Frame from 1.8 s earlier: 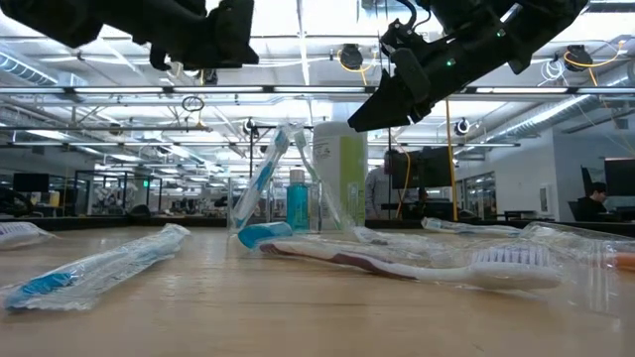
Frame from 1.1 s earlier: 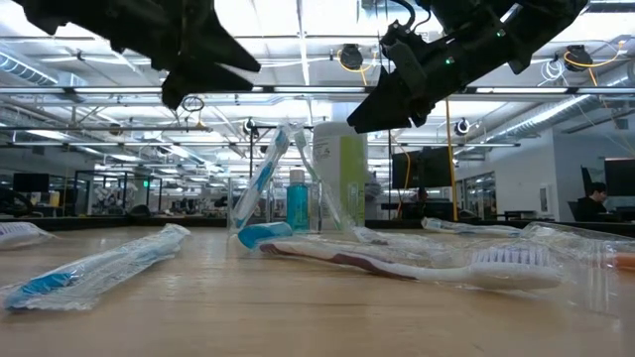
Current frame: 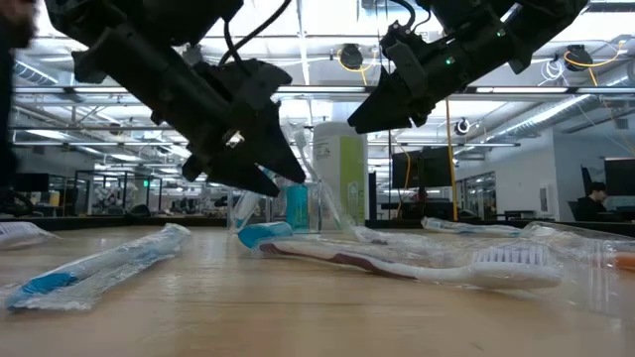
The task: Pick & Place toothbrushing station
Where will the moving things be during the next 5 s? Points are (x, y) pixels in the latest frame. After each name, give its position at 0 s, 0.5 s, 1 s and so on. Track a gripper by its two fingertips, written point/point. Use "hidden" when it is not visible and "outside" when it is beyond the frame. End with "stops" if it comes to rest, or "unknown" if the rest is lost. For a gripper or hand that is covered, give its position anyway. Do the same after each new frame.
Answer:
small blue mouthwash bottle: (266, 235) (266, 235) (255, 234) (244, 234) (243, 231) (258, 226) (268, 222) (279, 224) (337, 235) stops
robot's left gripper: (278, 191)/(301, 177) (263, 233)/(291, 222) (266, 235)/(291, 224) (275, 233)/(287, 227) (278, 231)/(289, 225) (298, 208)/(308, 201) (303, 202)/(313, 194) (305, 200)/(315, 192) (321, 179)/(330, 170) (305, 205)/(314, 196) (300, 222)/(327, 190)
robot's right gripper: (352, 123)/(359, 129) (352, 123)/(359, 129) (352, 123)/(359, 129) (352, 123)/(359, 129) (352, 123)/(359, 129) (352, 123)/(359, 129) (352, 123)/(359, 129) (378, 144)/(377, 160) (353, 189)/(353, 206) (359, 205)/(356, 214) (381, 223)/(368, 212)

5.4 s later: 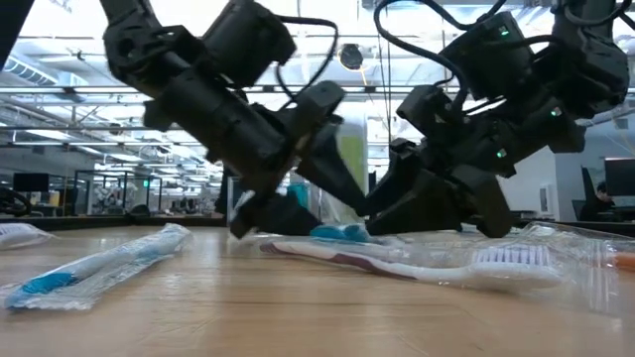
small blue mouthwash bottle: (344, 234) (349, 231) (344, 231) (338, 177) (332, 123) (327, 80) (328, 81) (328, 81) (328, 82) (328, 85) (339, 122)
wrapped white toothbrush: (395, 244) (407, 246) stops
robot's left gripper: (336, 242)/(365, 210) (336, 262)/(358, 245) (331, 267)/(345, 256) (334, 223)/(342, 212) (335, 93)/(339, 86) (341, 76)/(344, 70) (340, 77)/(343, 73) (340, 79)/(343, 75) (341, 79)/(344, 75) (339, 82)/(342, 77) (326, 99)/(334, 93)
robot's right gripper: (372, 231)/(362, 214) (381, 238)/(369, 220) (381, 238)/(370, 220) (395, 160)/(384, 155) (376, 52)/(372, 65) (364, 70)/(359, 85) (357, 60)/(352, 75) (355, 59)/(351, 69) (354, 60)/(352, 67) (356, 68)/(353, 74) (363, 102)/(361, 107)

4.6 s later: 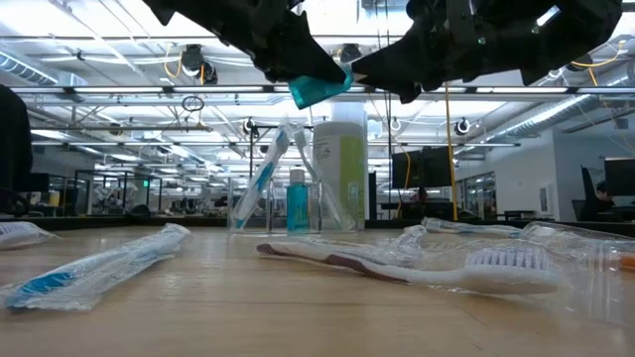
small blue mouthwash bottle: (327, 85) (340, 127) (334, 108) (314, 146) (310, 184) (312, 200) stops
small blue mouthwash bottle: (297, 202) (297, 202) (297, 202) (297, 202) (301, 202) (307, 202) stops
clear plastic organizer: (293, 206) (293, 206) (293, 206) (293, 206) (302, 206) stops
wrapped blue toothbrush: (262, 177) (262, 177) (262, 177) (262, 177) (271, 177) (278, 178) stops
robot's left gripper: (339, 83)/(342, 77) (322, 104)/(330, 98) (251, 76)/(254, 62) (219, 71)/(224, 63) (210, 94)/(216, 91) (215, 90)/(222, 85) (215, 90)/(222, 85) (215, 90)/(221, 83) (214, 86)/(220, 77) stops
robot's right gripper: (356, 70)/(354, 76) (365, 109)/(363, 113) (358, 92)/(357, 94) (326, 125)/(323, 123) (330, 153)/(327, 151) (325, 172)/(321, 170) (328, 159)/(324, 155) (382, 136)/(386, 137) (440, 210)/(451, 206) (442, 220)/(454, 216) (451, 230)/(459, 227)

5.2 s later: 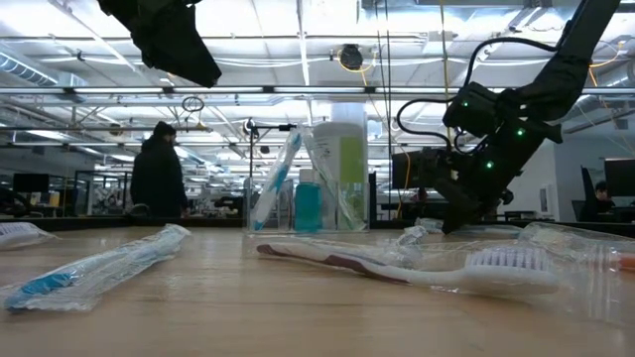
wrapped blue and white toothbrush: (469, 229) (443, 208) (402, 118) (364, 85) (330, 139) (336, 175) (339, 180) stops
robot's left gripper: (214, 86)/(221, 76) (214, 85)/(221, 77) (215, 85)/(220, 77) (222, 77)/(227, 69) (226, 73)/(231, 64) (226, 73)/(230, 64) (226, 73)/(230, 63) (225, 75)/(231, 62) (210, 94)/(214, 72) (49, 188)/(74, 185) outside
robot's right gripper: (450, 228)/(453, 227) (417, 195)/(417, 195) (383, 54)/(383, 54) (347, 57)/(347, 57) (324, 108)/(324, 108) (329, 146)/(329, 146) (337, 167)/(337, 167) (331, 157)/(341, 158) (349, 111)/(358, 110) (367, 91)/(374, 93) (367, 93)/(374, 94)

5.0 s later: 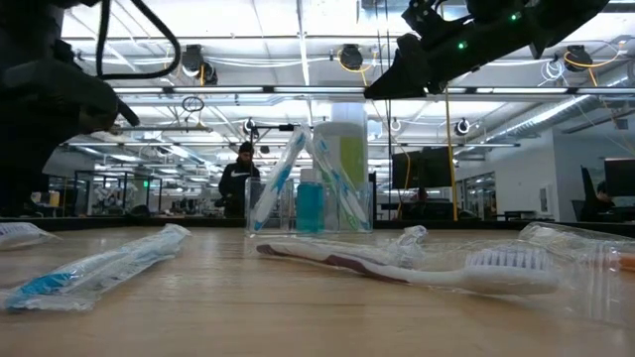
wrapped purple and white toothbrush: (12, 235) (12, 235) (9, 237) (11, 236) (50, 219) (177, 118) (264, 88) (274, 134) (268, 175) (264, 183) (265, 181)
robot's left gripper: outside outside outside outside (16, 245)/(18, 245) (212, 88)/(214, 87) (284, 48)/(286, 46) (293, 116)/(294, 116) (277, 147)/(280, 147) (281, 159)/(284, 158) (275, 158)/(289, 158)

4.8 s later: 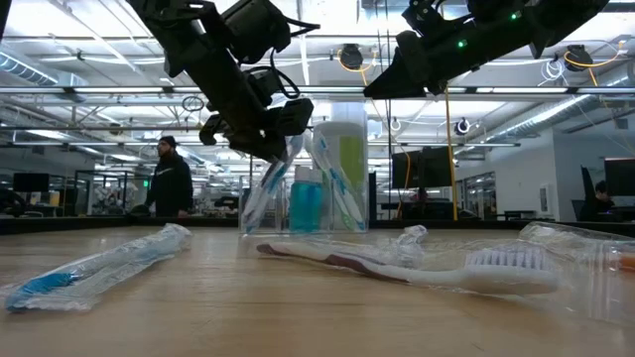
small blue mouthwash bottle: hidden hidden hidden hidden hidden hidden hidden hidden (69, 150) (184, 147) (298, 143)
robot's left gripper: (276, 160)/(287, 159) (275, 149)/(289, 146) (237, 147)/(248, 145) (148, 140)/(151, 119) (1, 144)/outside outside outside outside (148, 146)/(154, 133) (299, 43)/(307, 35) (325, 115)/(334, 114)
robot's right gripper: (367, 92)/(374, 94) (367, 92)/(374, 94) (368, 93)/(374, 95) (368, 94)/(374, 96) (366, 88)/(373, 90) (362, 67)/(371, 70) (365, 71)/(374, 74) (365, 71)/(374, 74) (365, 72)/(374, 75) (362, 83)/(370, 86) (371, 114)/(376, 115)

